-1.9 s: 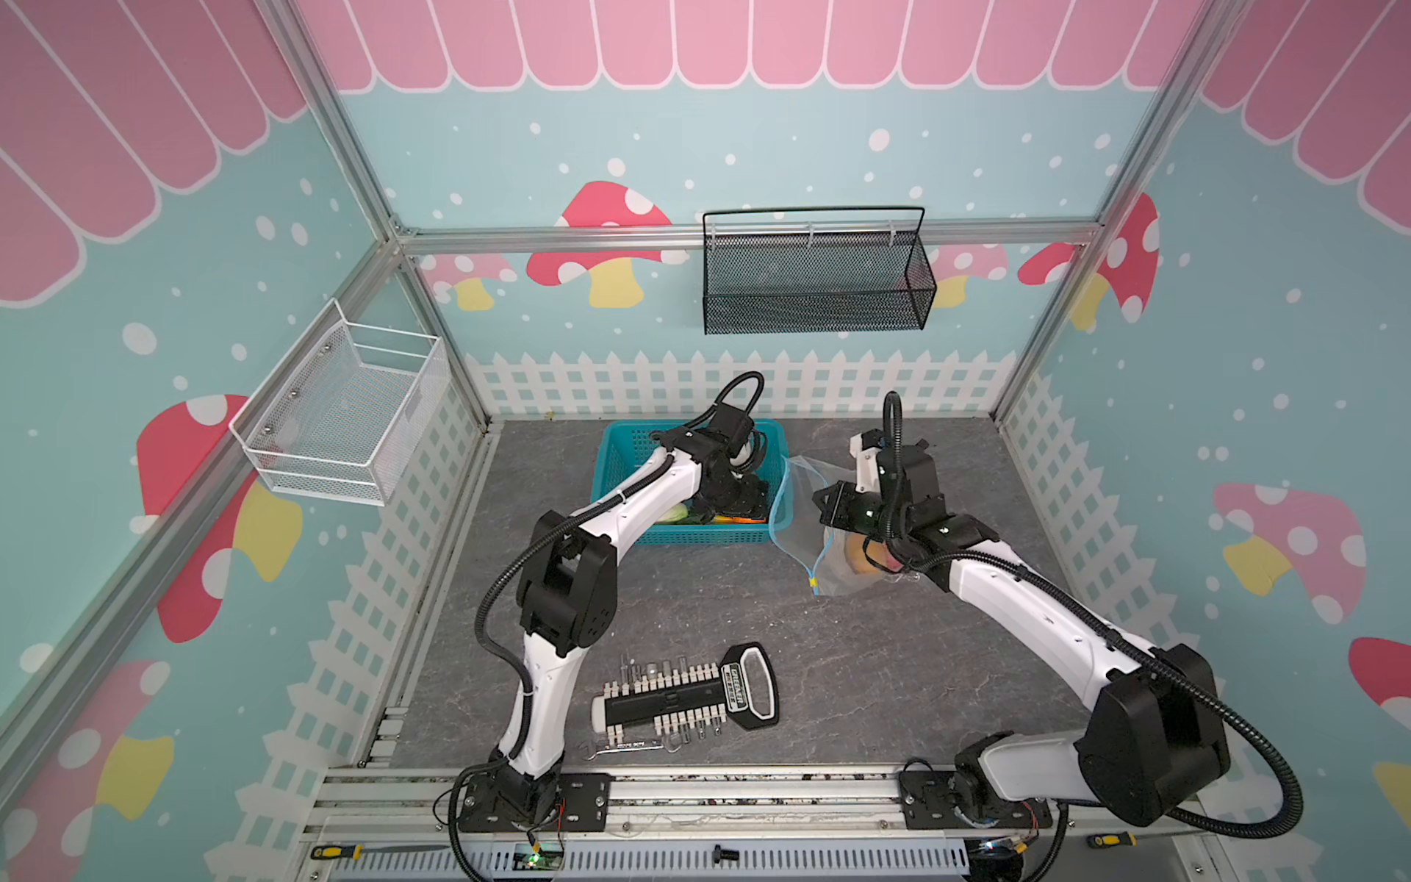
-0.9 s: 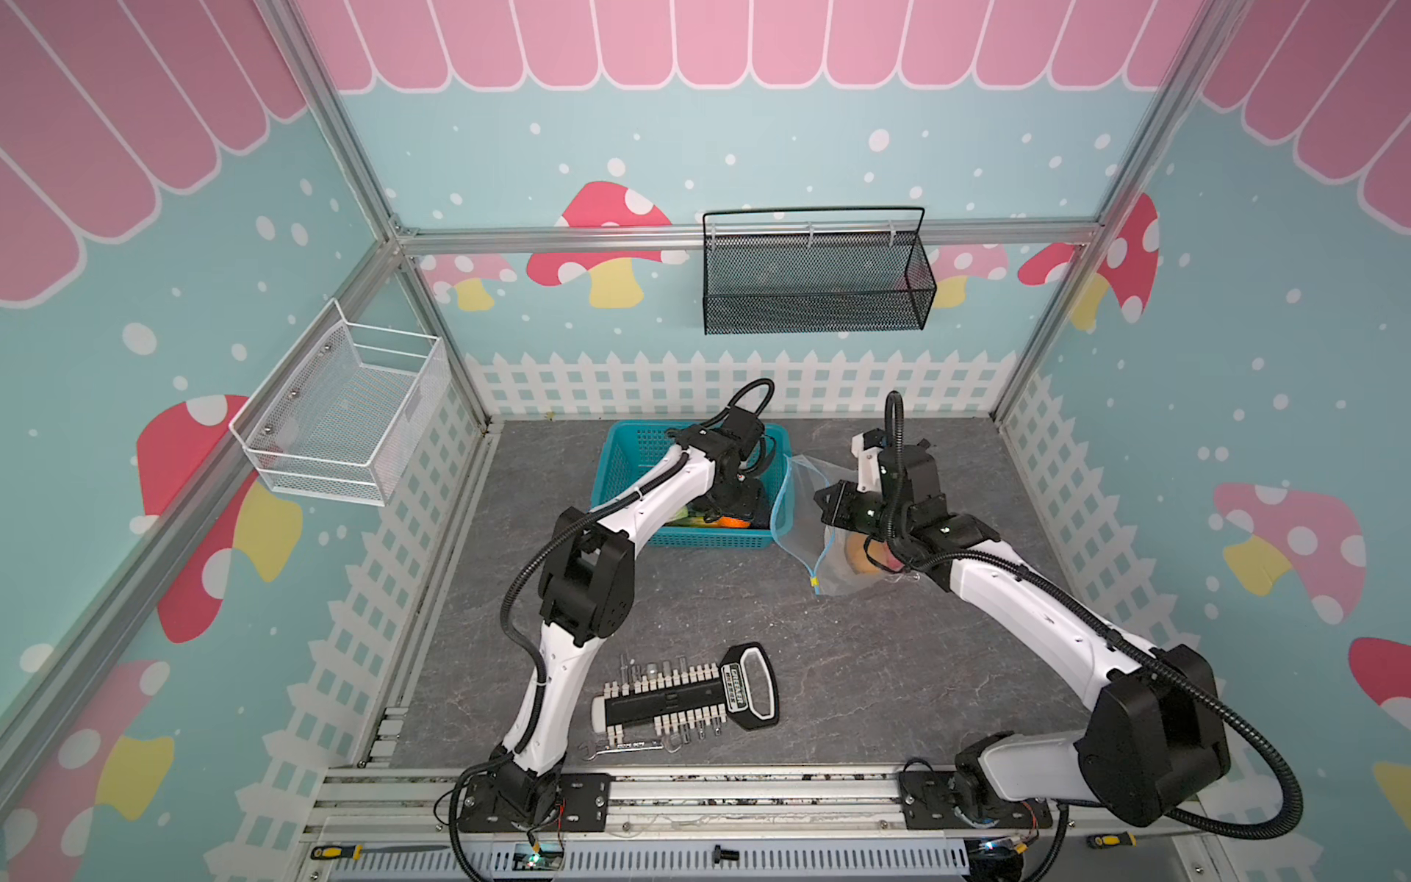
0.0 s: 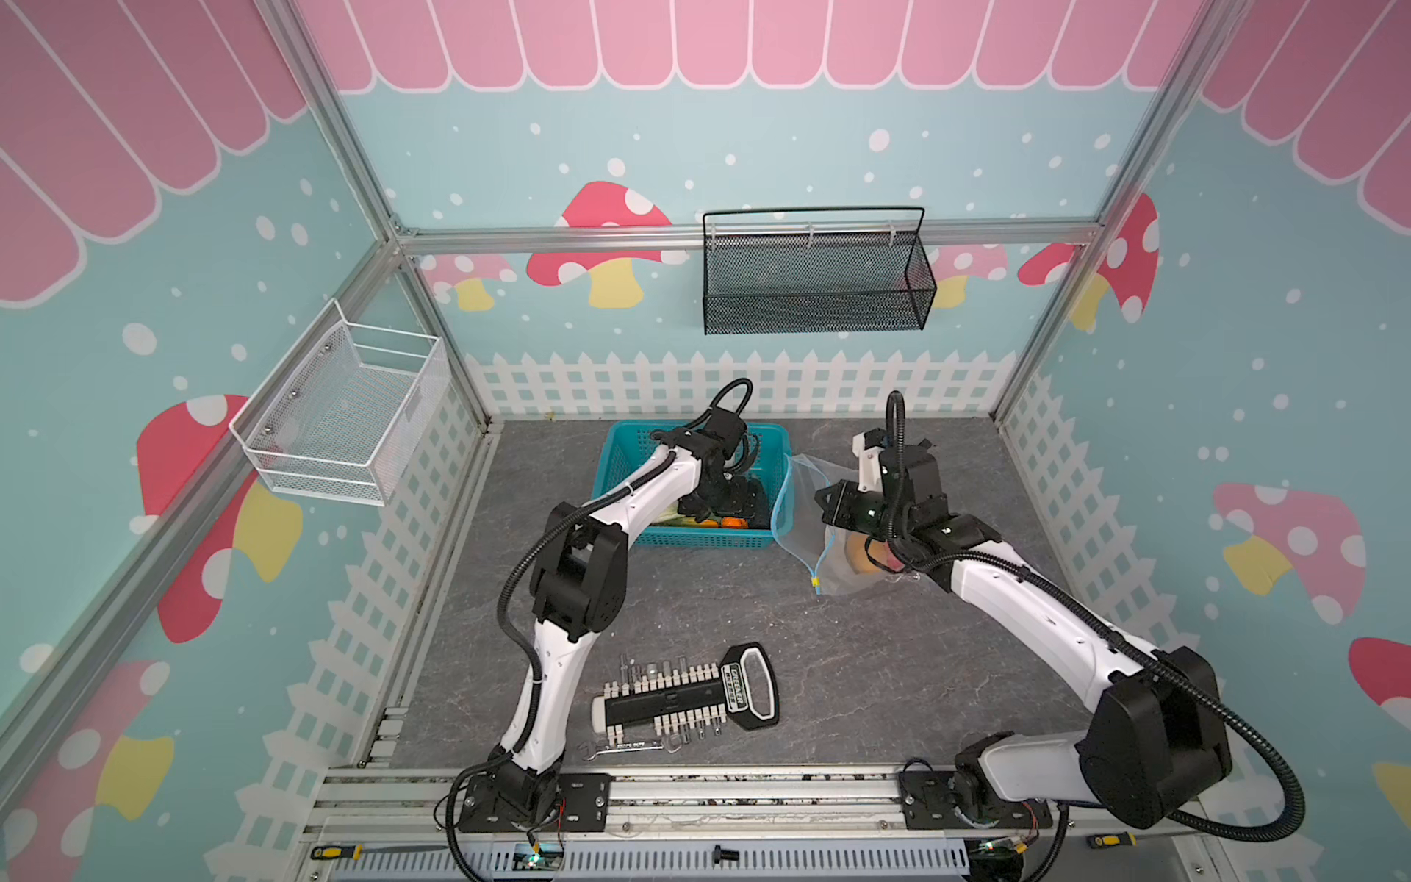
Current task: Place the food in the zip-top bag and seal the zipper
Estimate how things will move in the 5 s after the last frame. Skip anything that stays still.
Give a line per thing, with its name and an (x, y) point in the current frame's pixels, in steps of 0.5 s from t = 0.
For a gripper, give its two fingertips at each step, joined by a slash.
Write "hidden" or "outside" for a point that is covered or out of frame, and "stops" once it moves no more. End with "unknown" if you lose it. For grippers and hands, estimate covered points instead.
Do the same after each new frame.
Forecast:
red toy pepper: hidden (734, 505) (734, 505) (734, 505) (735, 505) (737, 508) (740, 511) (756, 512) (775, 513) (794, 514) (794, 517)
robot's left gripper: (704, 511)/(750, 514) (723, 479)/(762, 483) (717, 484)/(753, 488) (722, 488)/(749, 491) (724, 487)/(749, 489) (724, 483)/(749, 484) (724, 490)/(750, 488) (740, 492)/(767, 491) (774, 494)/(799, 496) (781, 500)/(804, 502) (775, 506)/(799, 508)

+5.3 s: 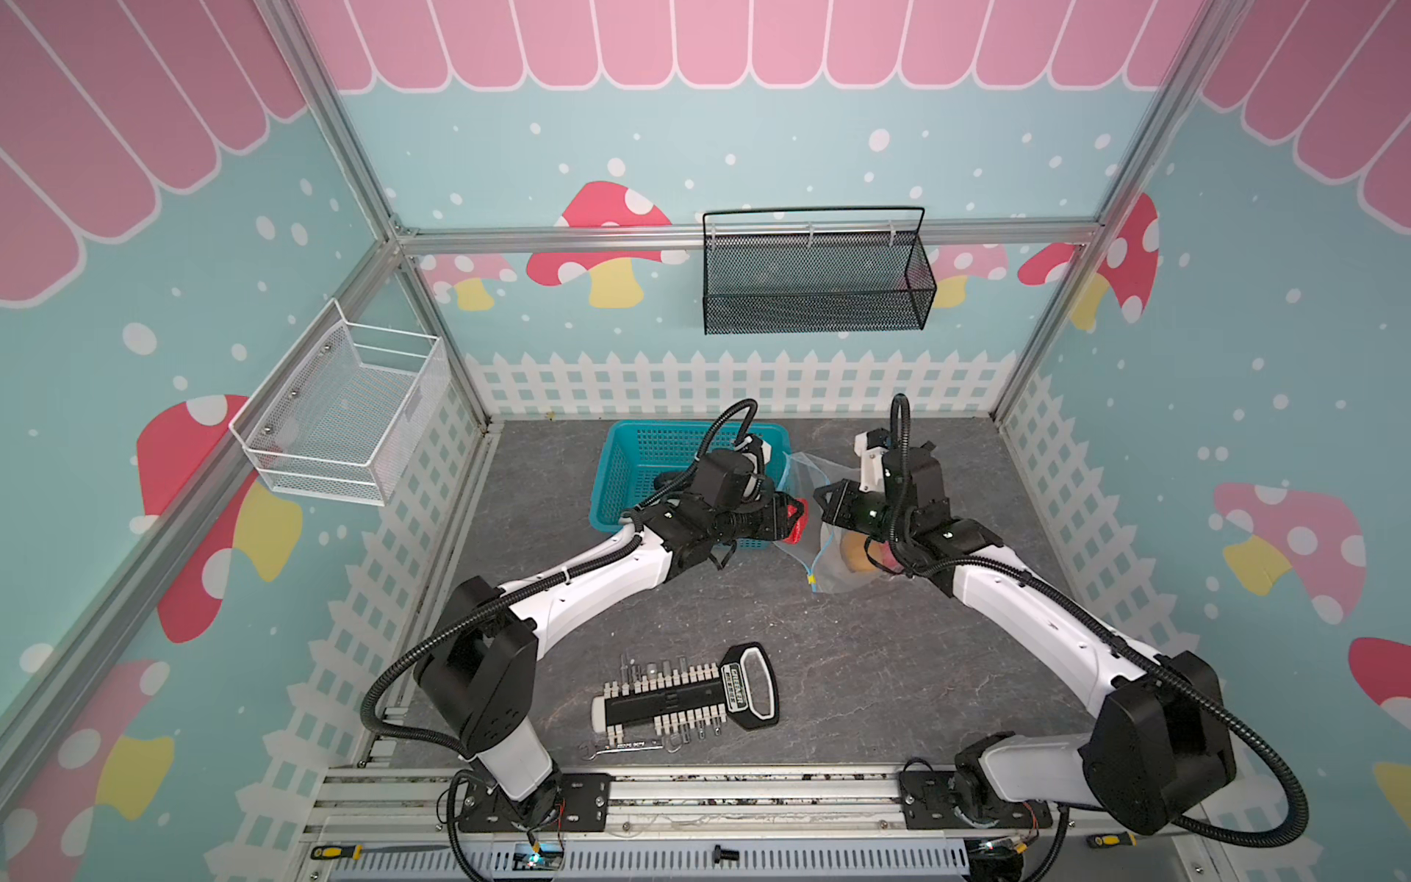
red toy pepper: (794, 518) (836, 545) stops
robot's left gripper: (775, 508)/(801, 509) (772, 509)/(803, 511) (756, 508)/(792, 509) (717, 498)/(756, 493) (717, 510)/(751, 505) (721, 521)/(752, 516) (720, 531)/(750, 527) (723, 531)/(749, 527) (723, 530)/(743, 527) (728, 510)/(746, 506) (730, 501)/(746, 497)

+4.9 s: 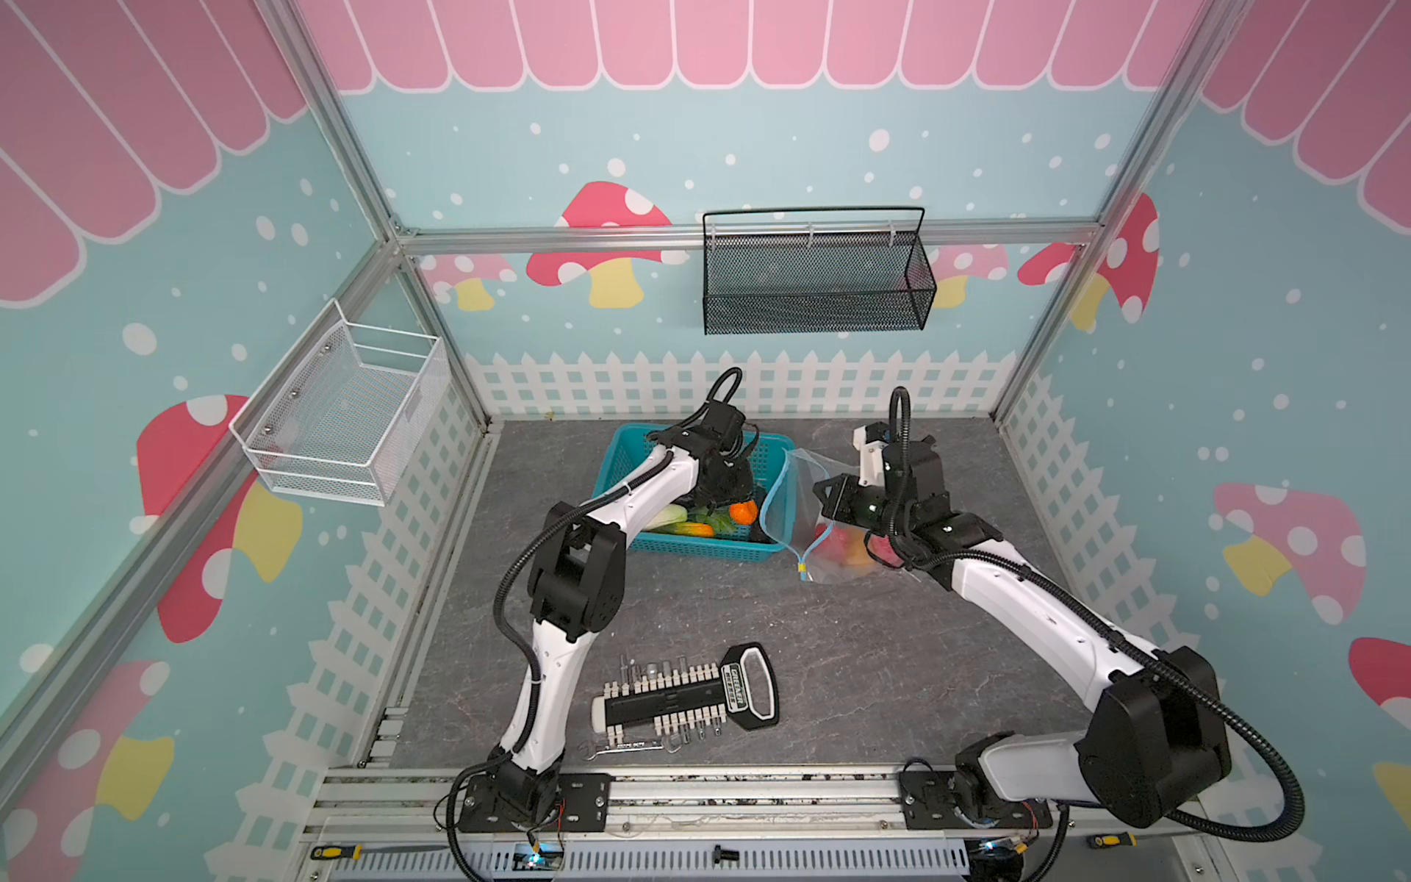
orange toy fruit: (743, 512) (735, 508) (741, 499) (754, 500) (772, 496) (787, 490) (796, 492) (797, 498) (803, 512) (809, 525) (810, 525)
robot's left gripper: (731, 499)/(748, 495) (723, 499)/(740, 494) (721, 491)/(738, 486) (738, 489)/(756, 483) (764, 482)/(780, 474) (772, 484)/(786, 475) (780, 480)/(793, 472) (780, 487)/(795, 478) (780, 501)/(802, 489) (764, 499)/(786, 490) (758, 504)/(770, 500)

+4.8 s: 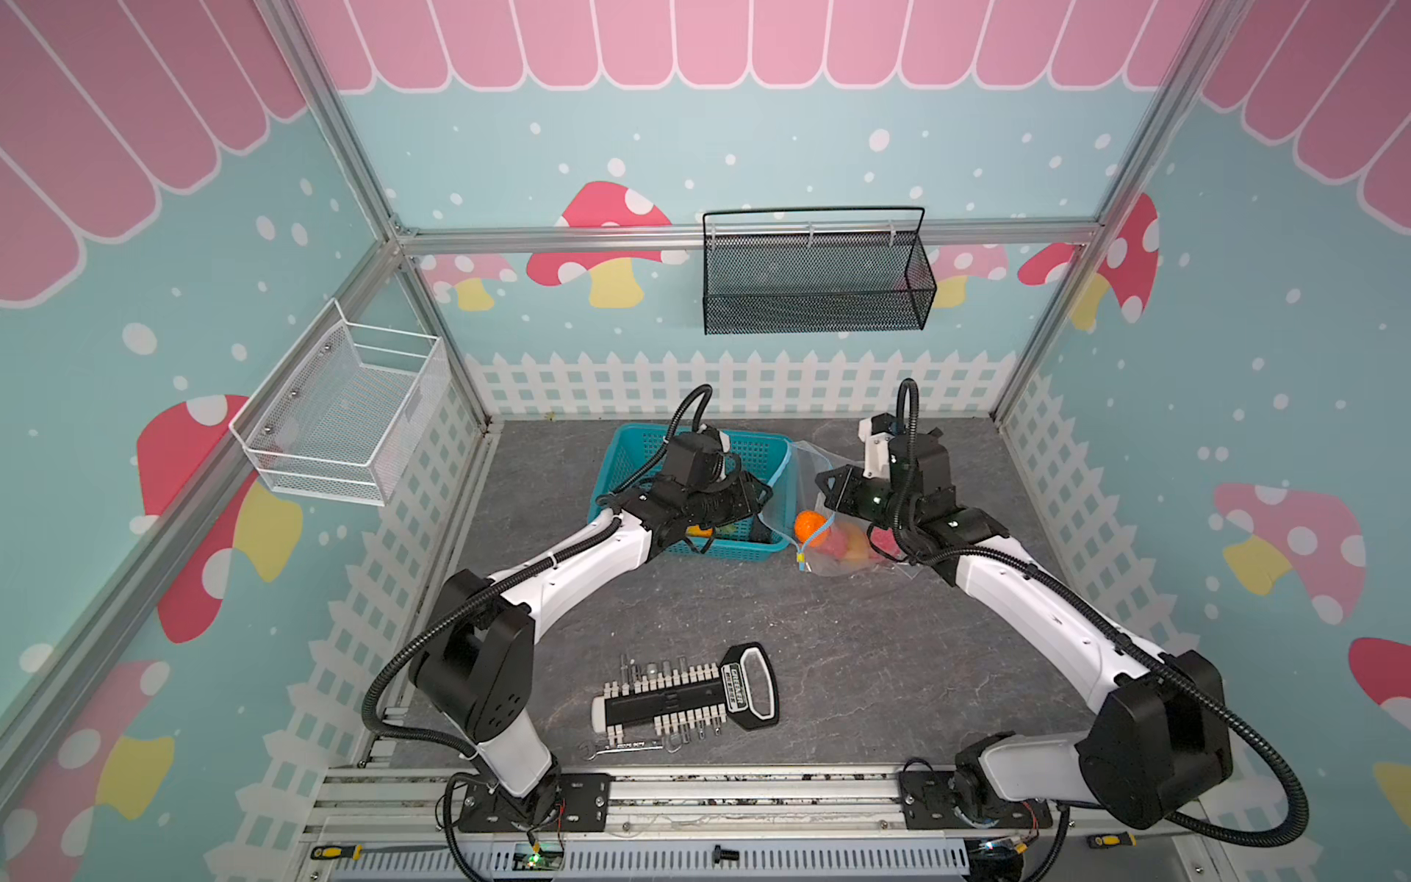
clear zip-top bag: (840, 512) (840, 512) (841, 498) (844, 483) (862, 454) (879, 462) (887, 482) (888, 499) (880, 503) stops
red toy pepper: (833, 540) (833, 540) (830, 535) (831, 531) (851, 510) (871, 521) (892, 531) stops
orange toy fruit: (809, 525) (811, 525) (821, 518) (833, 515) (855, 497) (879, 511) (893, 528) (897, 542) (886, 545) stops
brown toy potato: (855, 545) (855, 545) (848, 538) (836, 529) (847, 508) (865, 517) (880, 528) stops
robot's left gripper: (751, 500)/(770, 493) (765, 506)/(769, 505) (788, 495)/(788, 494) (817, 462)/(818, 462) (841, 435)/(842, 435) (847, 441)/(847, 441) (872, 471)/(872, 471) (818, 494)/(832, 485) (747, 484)/(770, 476) (740, 505)/(765, 501) (746, 520)/(771, 519)
robot's right gripper: (819, 474)/(819, 474) (819, 473)/(819, 473) (831, 462)/(831, 463) (865, 439)/(866, 439) (892, 414)/(892, 414) (922, 415)/(922, 415) (920, 434)/(920, 434) (891, 456)/(891, 456) (872, 456)/(872, 456) (862, 457)/(862, 457) (861, 461)/(861, 461)

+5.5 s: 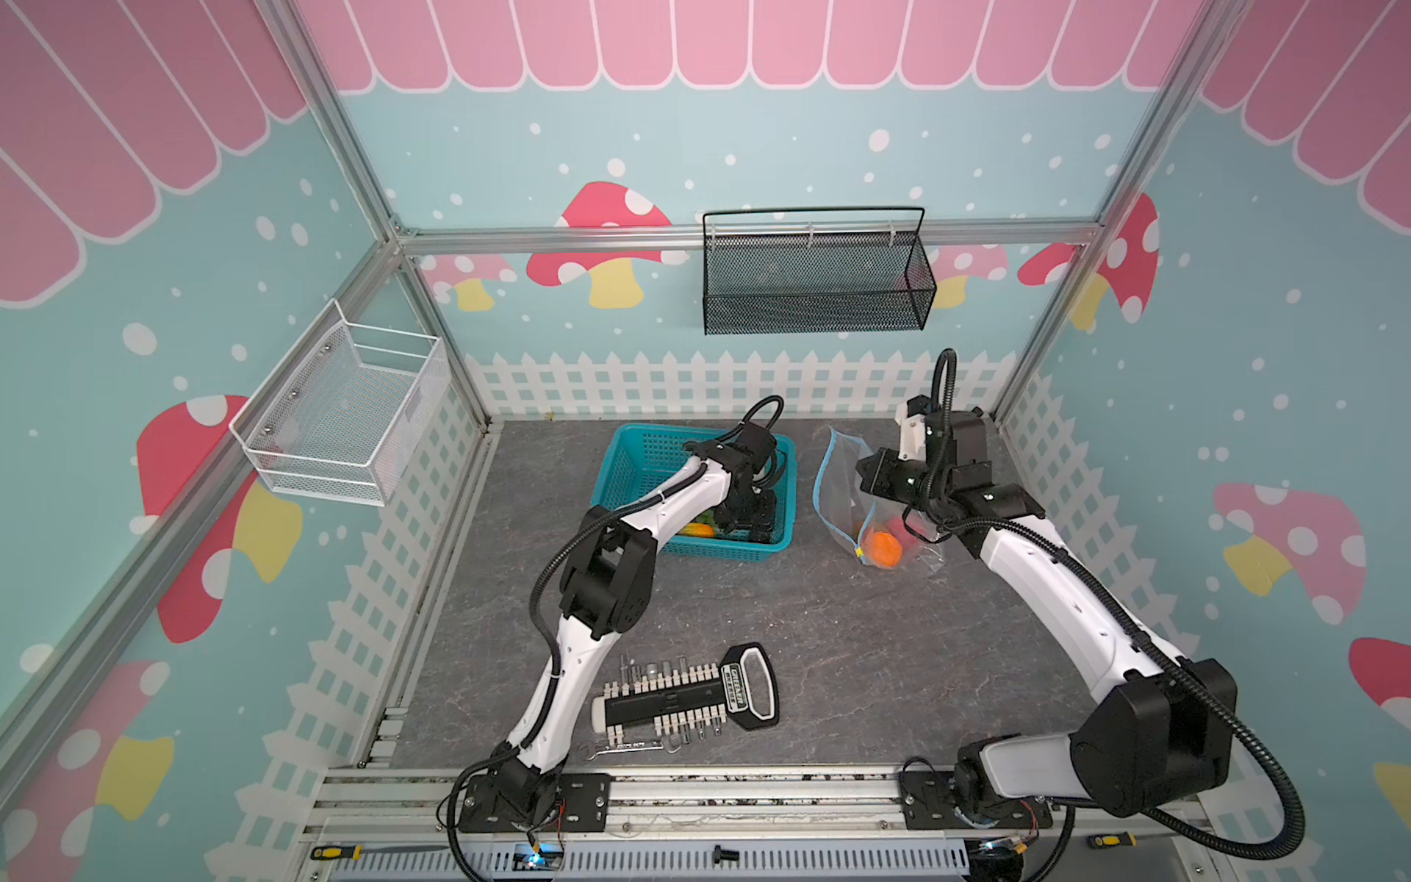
dark toy eggplant: (761, 516) (758, 515) (756, 514) (754, 514) (754, 514) (750, 512) (743, 506) (753, 493) (785, 473) (807, 446) (806, 469)
robot's left gripper: (743, 526)/(770, 528) (738, 524)/(758, 525) (743, 511)/(773, 514) (746, 517)/(764, 520) (747, 519)/(762, 522) (746, 514)/(759, 515) (737, 511)/(750, 511) (740, 494)/(754, 491) (784, 482)/(797, 478) (809, 453)/(822, 451) (803, 475)/(816, 473)
robot's right gripper: (860, 461)/(860, 461) (859, 463)/(860, 463) (859, 462)/(859, 462) (858, 462)/(858, 462) (856, 463)/(856, 463) (848, 469)/(848, 469) (837, 471)/(837, 471) (835, 463)/(835, 463) stops

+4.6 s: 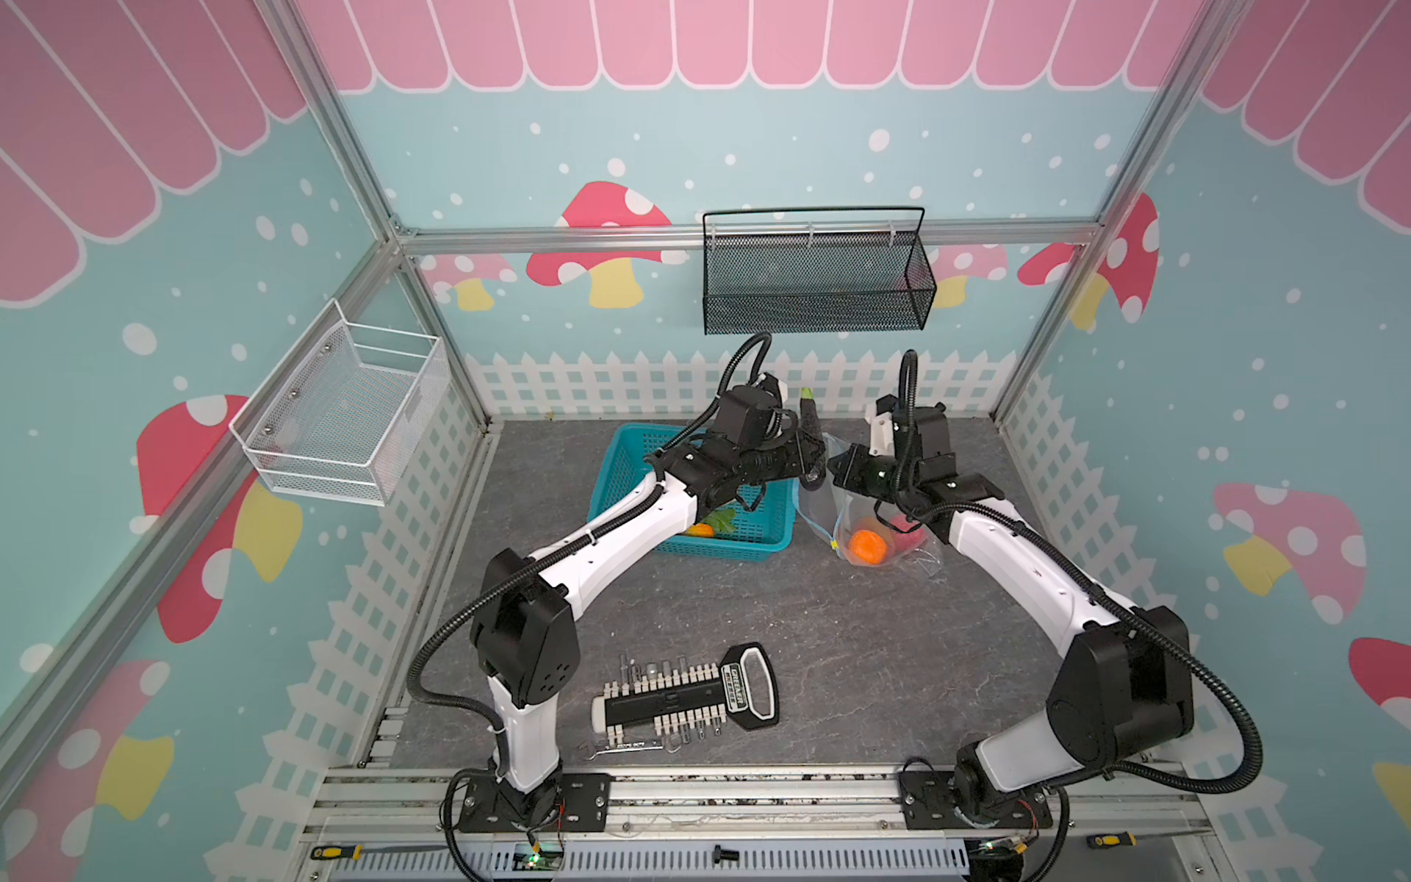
clear zip-top bag: (860, 503) (855, 501) (855, 501) (855, 494) (853, 494) (849, 494) (846, 495) (844, 495) (843, 493) (842, 486) (842, 477)
red toy pepper: (878, 536) (873, 534) (873, 534) (871, 529) (869, 529) (864, 529) (859, 529) (857, 529) (856, 527) (851, 525) (844, 521)
orange toy fruit: (866, 547) (860, 545) (862, 545) (858, 538) (855, 538) (851, 540) (846, 540) (844, 539) (843, 537) (844, 532) (846, 524)
dark toy eggplant: (811, 441) (805, 476) (807, 476) (811, 481) (816, 483) (811, 478) (810, 482) (810, 484) (811, 488) (813, 493) (816, 498)
robot's left gripper: (808, 450)/(821, 448) (802, 483)/(815, 481) (806, 484)/(818, 481) (809, 491)/(821, 488) (814, 492)/(826, 488) (808, 485)/(819, 481) (808, 487)/(820, 482) (804, 487)/(823, 480) (783, 494)/(804, 488) (781, 506)/(789, 503) (798, 491)/(798, 490)

